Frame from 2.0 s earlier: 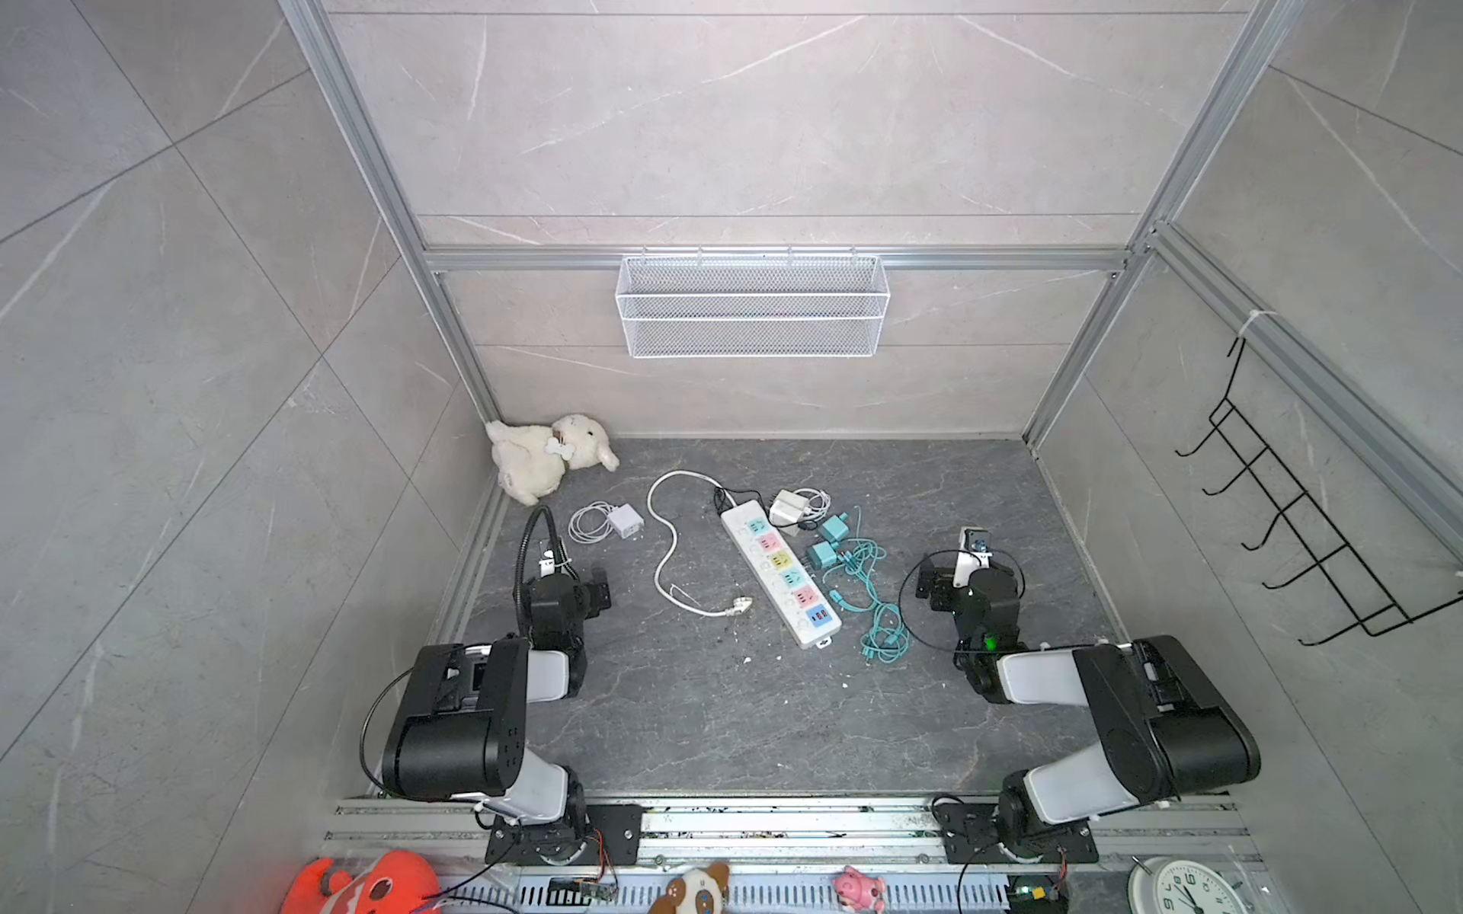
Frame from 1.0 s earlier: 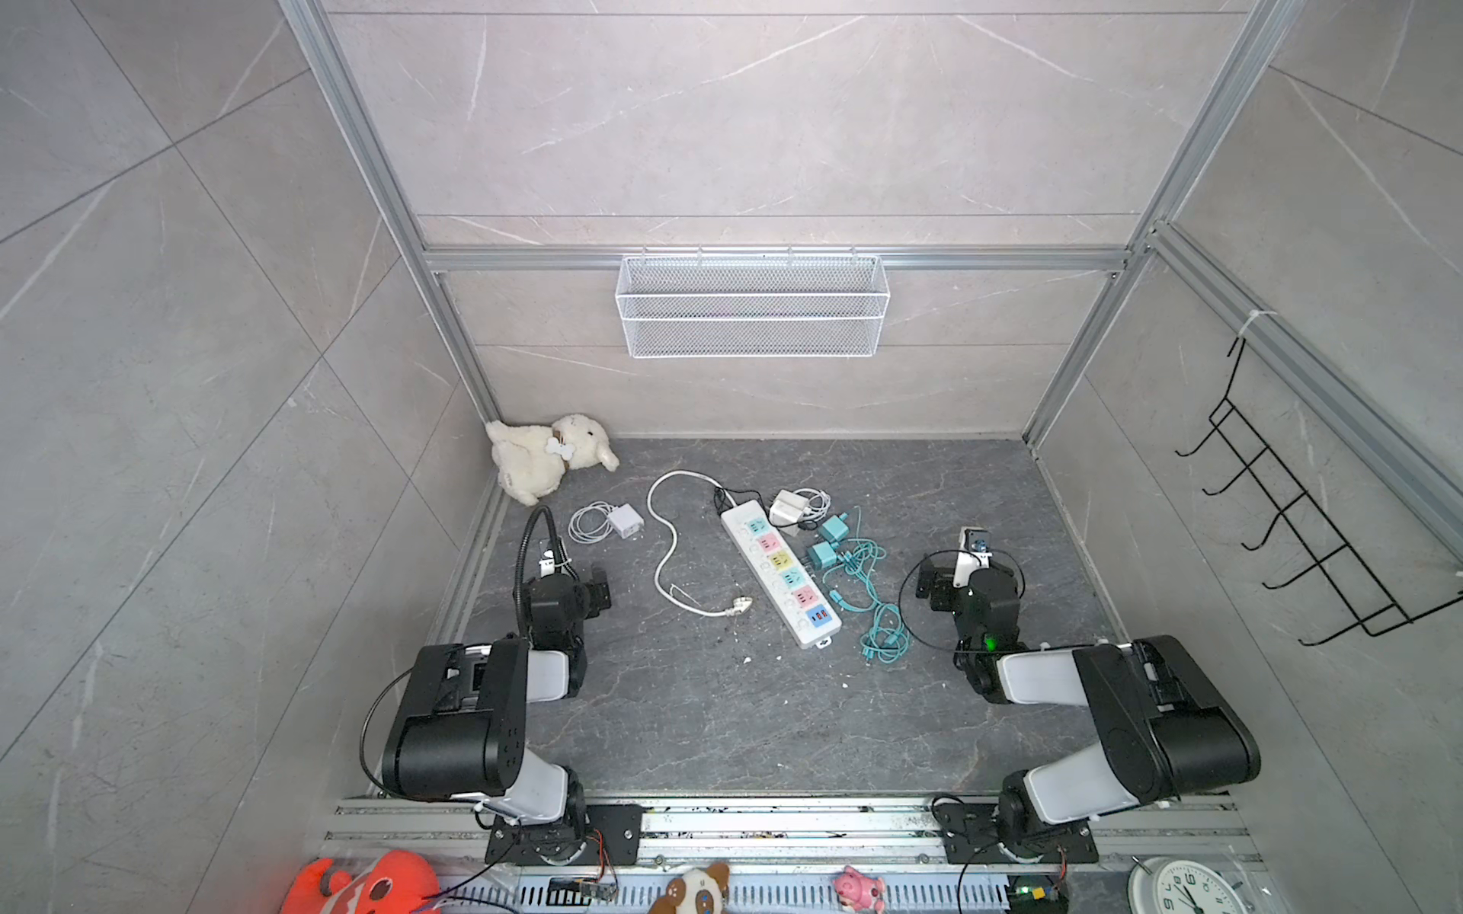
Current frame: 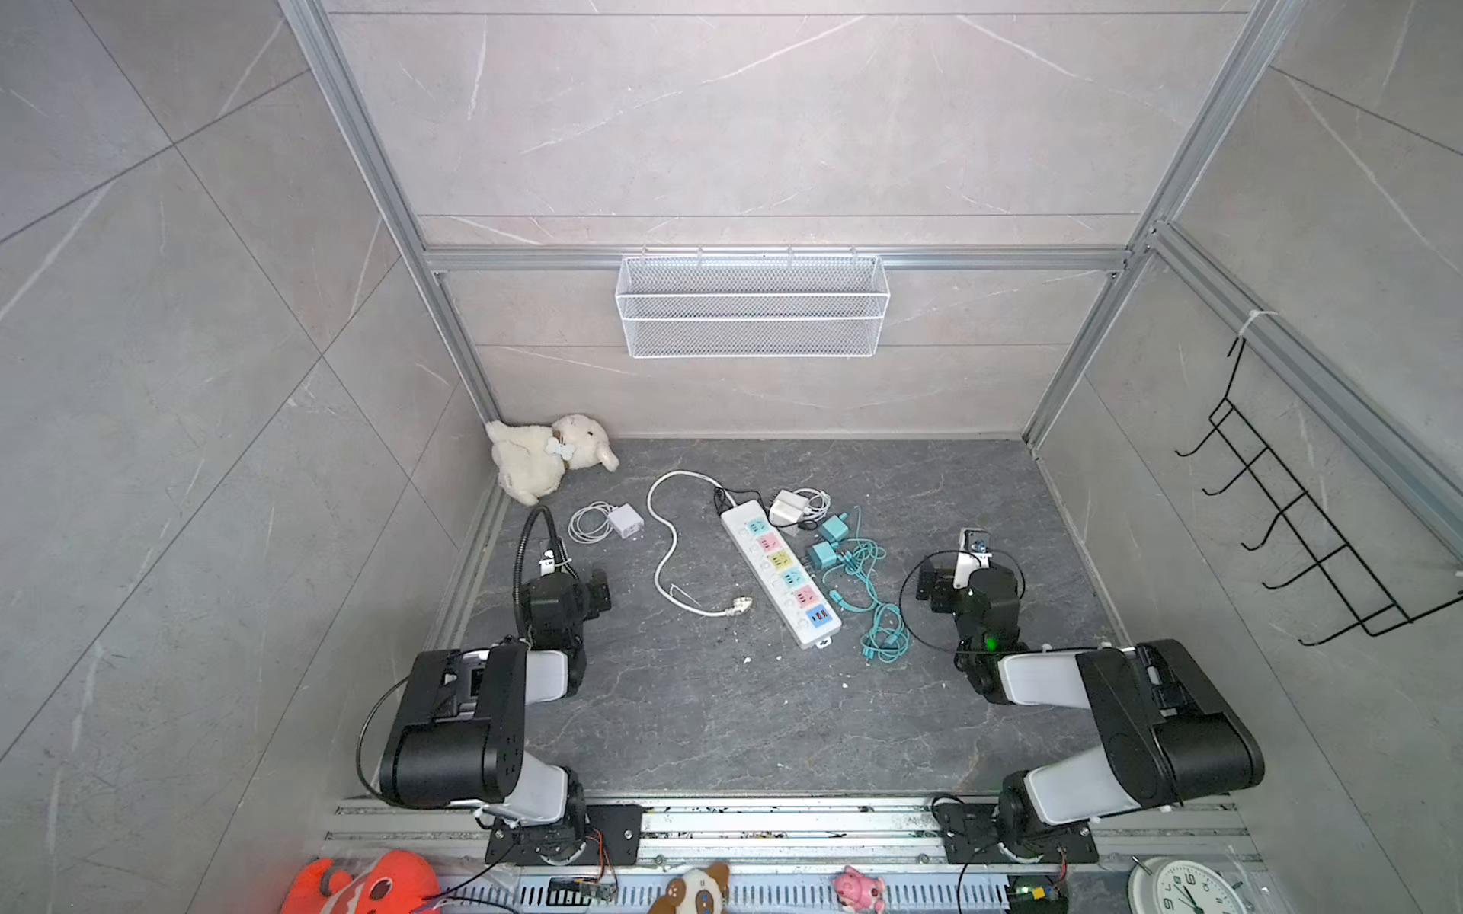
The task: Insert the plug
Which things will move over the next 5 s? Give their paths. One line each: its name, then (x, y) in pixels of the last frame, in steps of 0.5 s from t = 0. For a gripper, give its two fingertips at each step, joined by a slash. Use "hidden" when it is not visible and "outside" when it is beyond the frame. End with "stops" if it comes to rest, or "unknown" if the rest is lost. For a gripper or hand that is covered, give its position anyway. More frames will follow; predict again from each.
white power strip with coloured sockets: (779, 574) (779, 574) (779, 574) (779, 574) (779, 574) (779, 574) (779, 574) (779, 574) (765, 584) (750, 594) (724, 620)
left gripper: (601, 571)/(606, 601) (585, 539)/(597, 569) (637, 550)/(647, 580) (716, 546)/(718, 576) (725, 551)/(725, 580) (690, 551)/(690, 578) (681, 556)/(684, 585) (672, 562)/(677, 592) (665, 564)/(671, 594) (657, 566)/(666, 596) (654, 570)/(663, 600)
right gripper: (921, 596)/(926, 569) (921, 569)/(930, 539) (923, 581)/(932, 549) (921, 617)/(930, 585) (864, 647)/(864, 612) (784, 638)/(779, 606) (778, 622)/(791, 592) (773, 606)/(802, 578) (757, 616)/(790, 594) (741, 626)/(777, 609) (707, 648)/(747, 638)

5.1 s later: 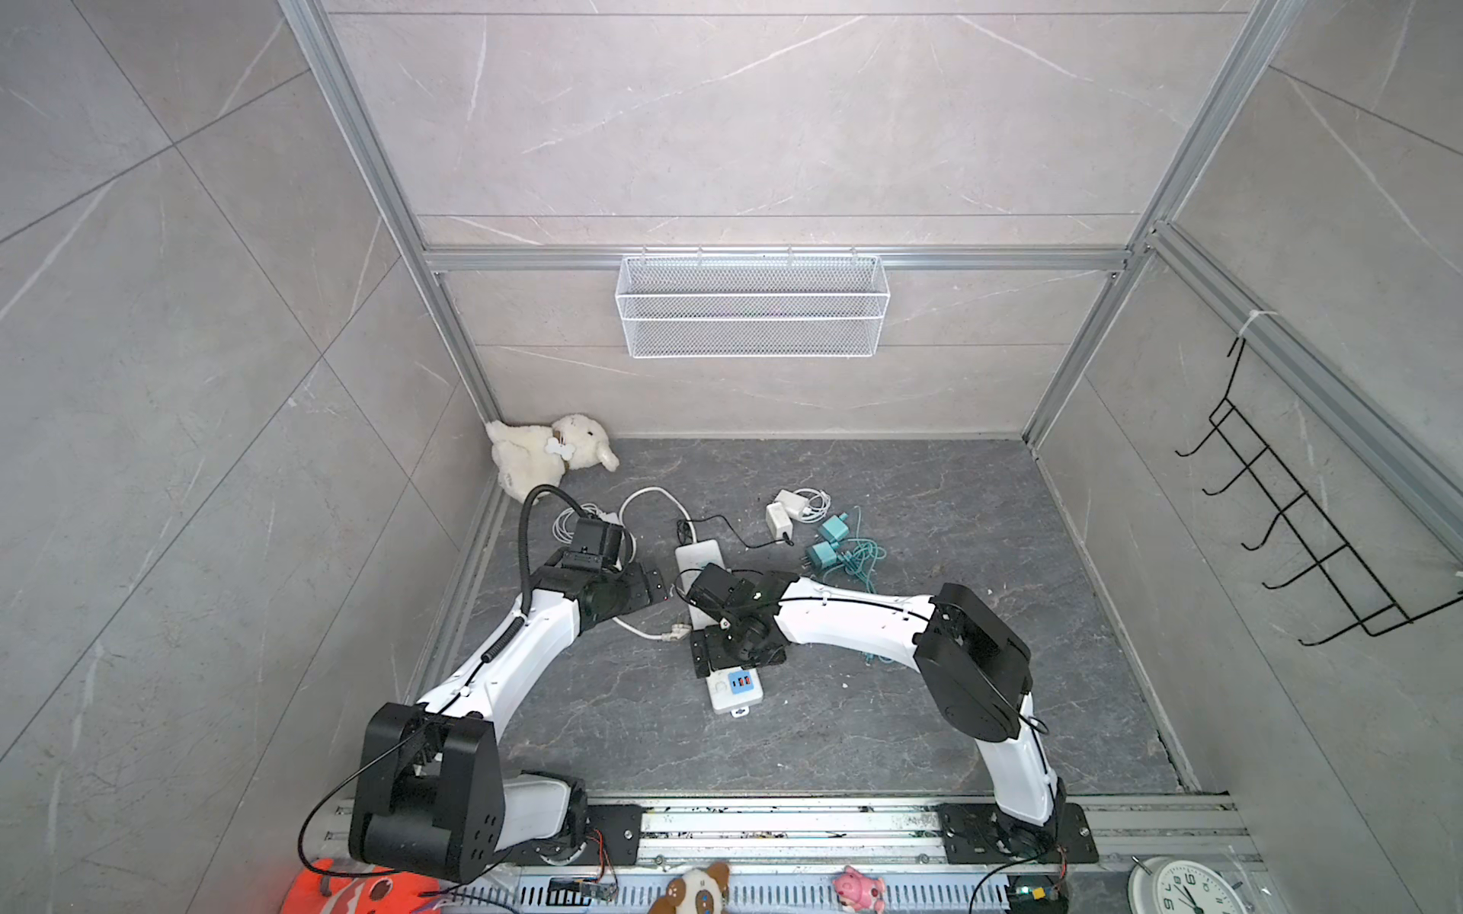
white power strip with coloured sockets: (718, 626) (718, 626) (718, 626) (718, 626) (719, 629) (722, 643) (729, 665) (738, 680) stops
white plug adapter with black cable: (777, 521) (777, 521) (777, 521) (777, 521) (777, 521) (787, 523) (809, 527) stops
left gripper: (654, 571)/(663, 601) (684, 588)/(691, 619) (724, 590)/(707, 616) (736, 580)/(685, 595) (747, 586)/(699, 588) (763, 612)/(724, 594) (771, 653)/(743, 622) (776, 679)/(758, 646) (779, 697)/(767, 661) (783, 696)/(770, 663) (789, 669)/(764, 666)
right gripper: (699, 654)/(741, 644) (745, 636)/(763, 611) (803, 612)/(804, 580) (816, 614)/(818, 582) (828, 614)/(831, 582) (847, 620)/(851, 588) (858, 620)/(861, 589) (862, 606)/(865, 577) (864, 585)/(866, 556) (857, 577)/(859, 548) (834, 554)/(836, 525)

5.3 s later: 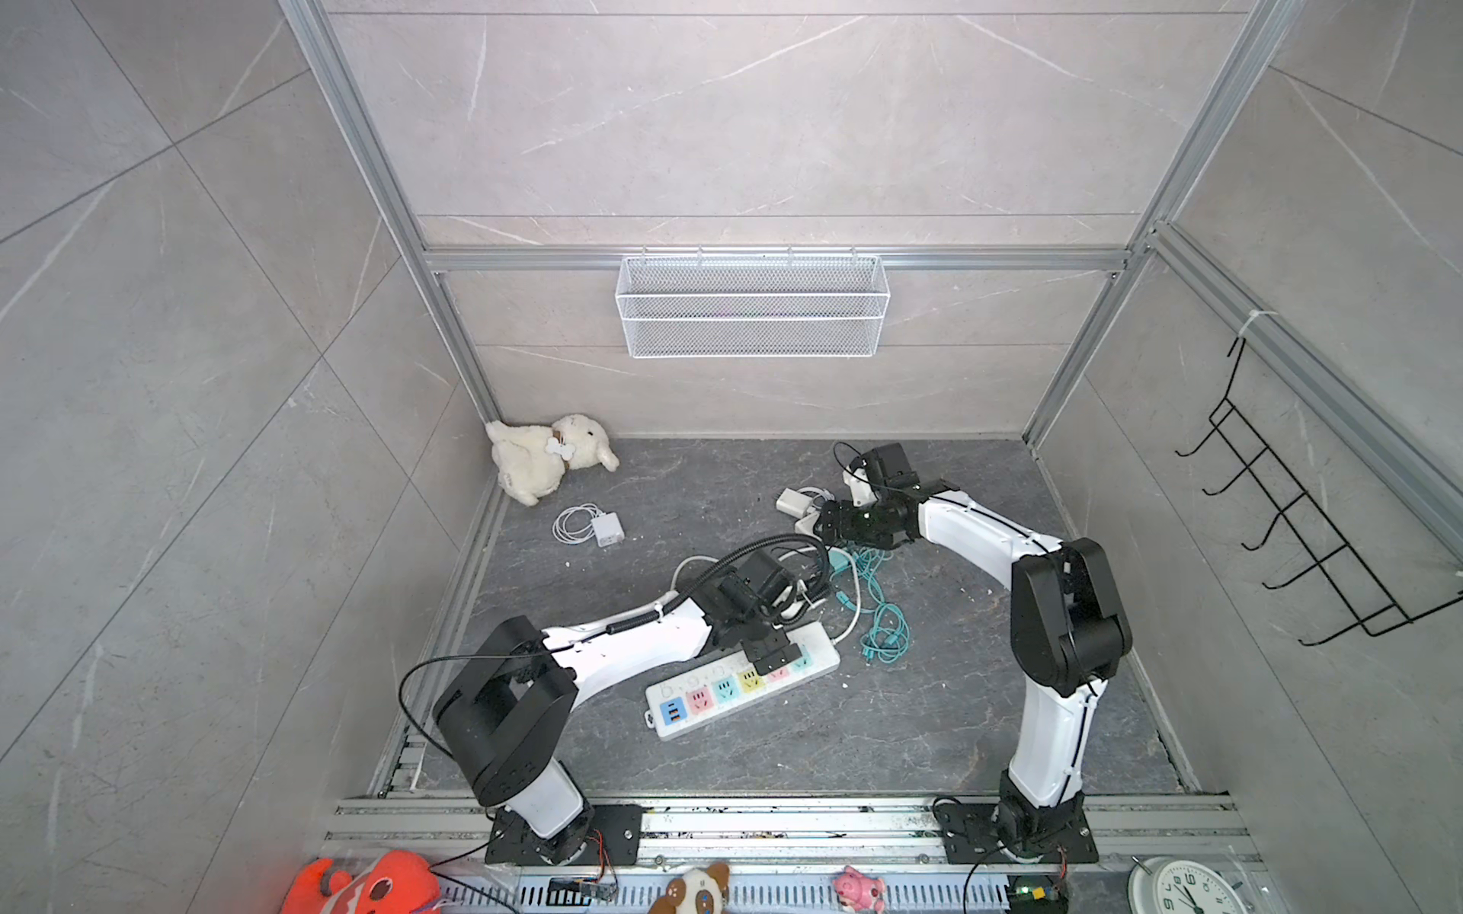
white plug adapter with black cable: (809, 526) hidden hidden hidden hidden hidden (800, 516) (769, 603) (764, 647) (770, 654) (775, 651)
left gripper: (793, 654)/(761, 667) (761, 623)/(740, 646) (745, 610)/(729, 638) (738, 615)/(722, 640) (732, 608)/(718, 636) (725, 602)/(713, 632) (713, 587)/(704, 619) (698, 592)/(689, 620) (690, 594)/(684, 626) (695, 599)/(688, 631) (731, 633)/(718, 660)
right gripper: (821, 539)/(823, 512) (806, 541)/(816, 515) (802, 542)/(816, 519) (805, 542)/(818, 519) (805, 533)/(821, 511) (806, 524)/(823, 504) (795, 530)/(814, 512) (771, 618)/(785, 596) (766, 660)/(779, 638) (775, 670)/(786, 644) (791, 665)/(795, 635)

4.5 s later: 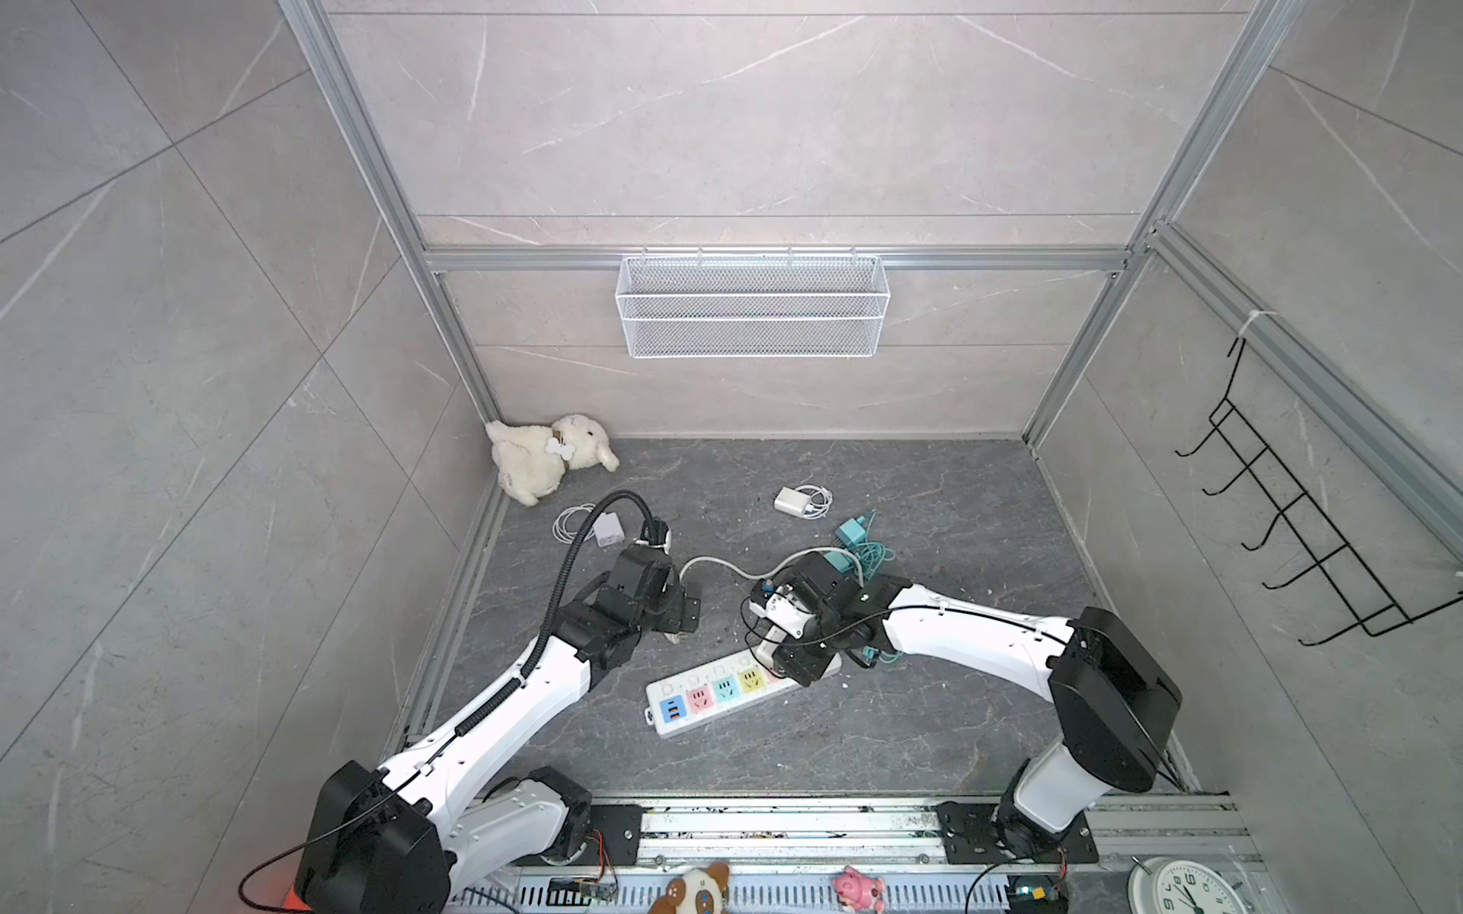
left gripper: (695, 599)/(688, 631) (731, 633)/(718, 660) (766, 665)/(736, 690) (770, 647)/(743, 690) (775, 635)/(761, 674) (778, 634)/(766, 672) (779, 633)/(768, 672) (779, 635)/(769, 672) (779, 639)/(772, 672) stops
right gripper: (775, 670)/(786, 644) (791, 665)/(795, 635) (841, 626)/(839, 596) stops

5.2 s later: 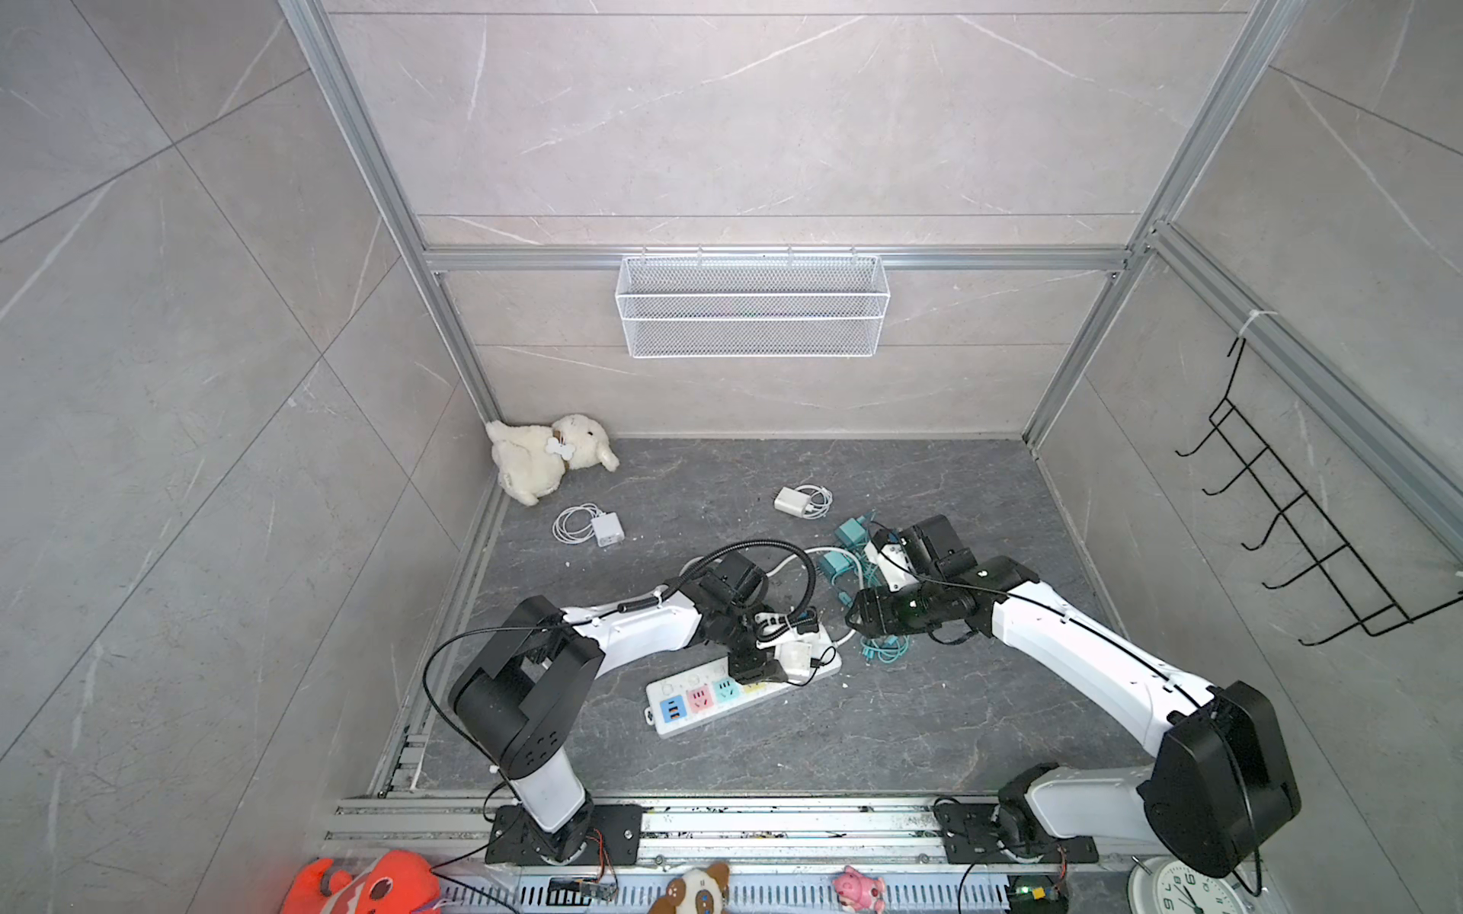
white plug adapter with black cable: (795, 654) (801, 644) (812, 616) (826, 583) stops
left gripper: (789, 638)/(784, 670) (794, 629)/(789, 661) (804, 604)/(801, 635) (816, 572)/(818, 601) (818, 562)/(823, 589) (818, 560)/(823, 587) (818, 560)/(823, 587) (818, 560)/(823, 587) (818, 560)/(823, 587) (816, 560)/(822, 592) (789, 562)/(799, 599)
right gripper: (850, 628)/(850, 599) (853, 627)/(853, 598) (860, 616)/(860, 586) (862, 592)/(862, 562) (855, 580)/(855, 550) (849, 578)/(849, 548) (843, 579)/(843, 549) (838, 580)/(838, 551) (836, 580)/(837, 552) stops

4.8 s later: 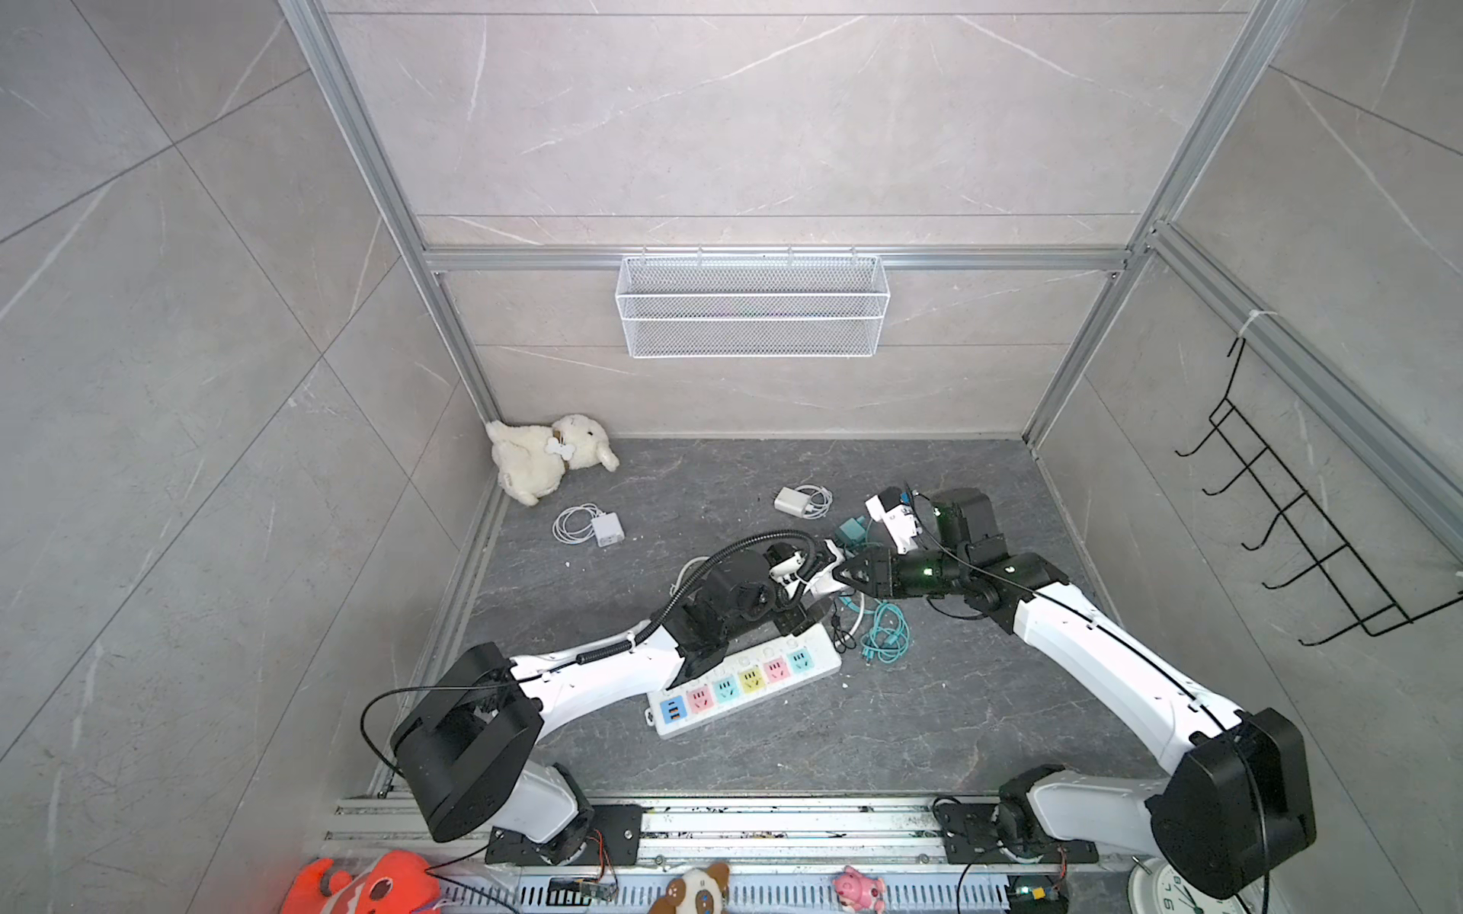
white plug adapter with black cable: (827, 574) (831, 577) (836, 599) (829, 623) hidden hidden hidden hidden hidden hidden hidden
left gripper: (812, 560)/(821, 599) (754, 565)/(767, 599) (695, 595)/(719, 613) (689, 600)/(714, 616) stops
right gripper: (834, 583)/(834, 562) (841, 586)/(838, 565) (848, 608)/(841, 587) (838, 636)/(828, 613) (829, 650)/(818, 627) (820, 655)/(811, 632) (811, 661)/(803, 638) (804, 664)/(797, 641) (800, 669)/(793, 646) stops

